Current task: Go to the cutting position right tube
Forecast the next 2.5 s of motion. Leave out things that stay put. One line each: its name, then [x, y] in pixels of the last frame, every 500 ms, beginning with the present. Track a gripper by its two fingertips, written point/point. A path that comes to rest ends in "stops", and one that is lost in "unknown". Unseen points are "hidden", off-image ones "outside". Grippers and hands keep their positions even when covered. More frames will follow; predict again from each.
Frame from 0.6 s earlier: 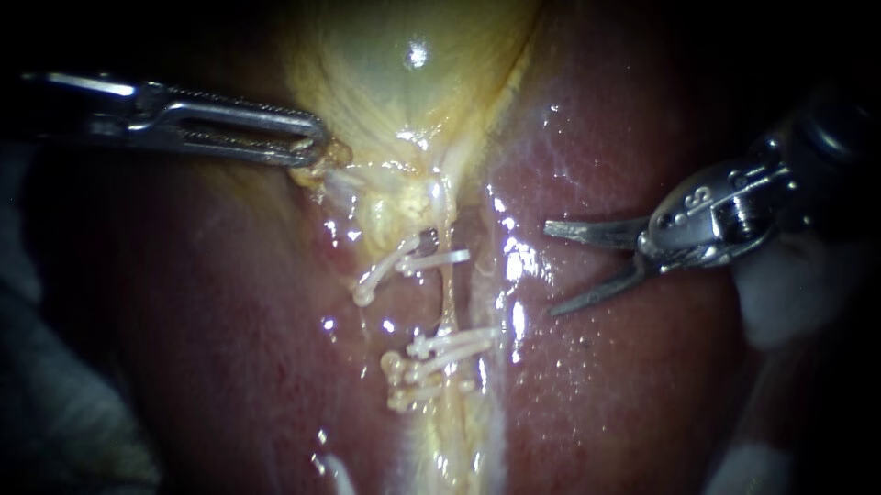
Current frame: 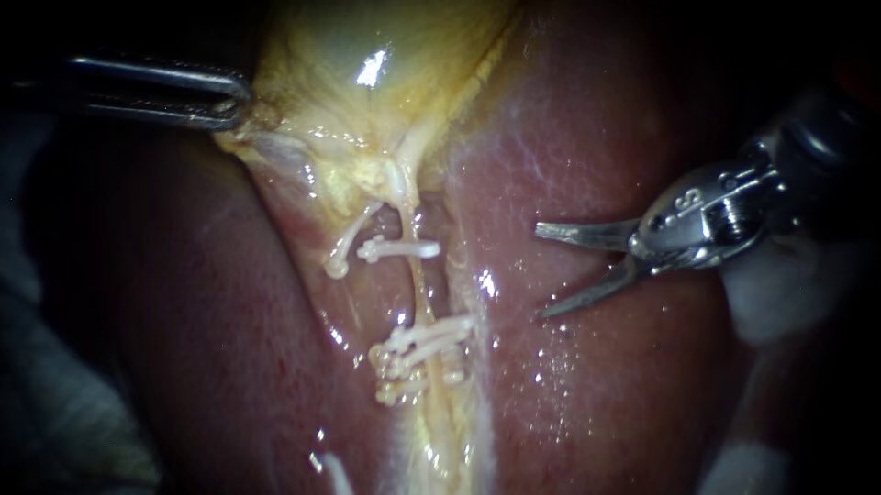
right gripper: [535, 230]/[540, 315] [482, 258]/[486, 334] [428, 258]/[430, 320] [377, 273]/[383, 329] [346, 278]/[357, 333] [335, 292]/[353, 351]

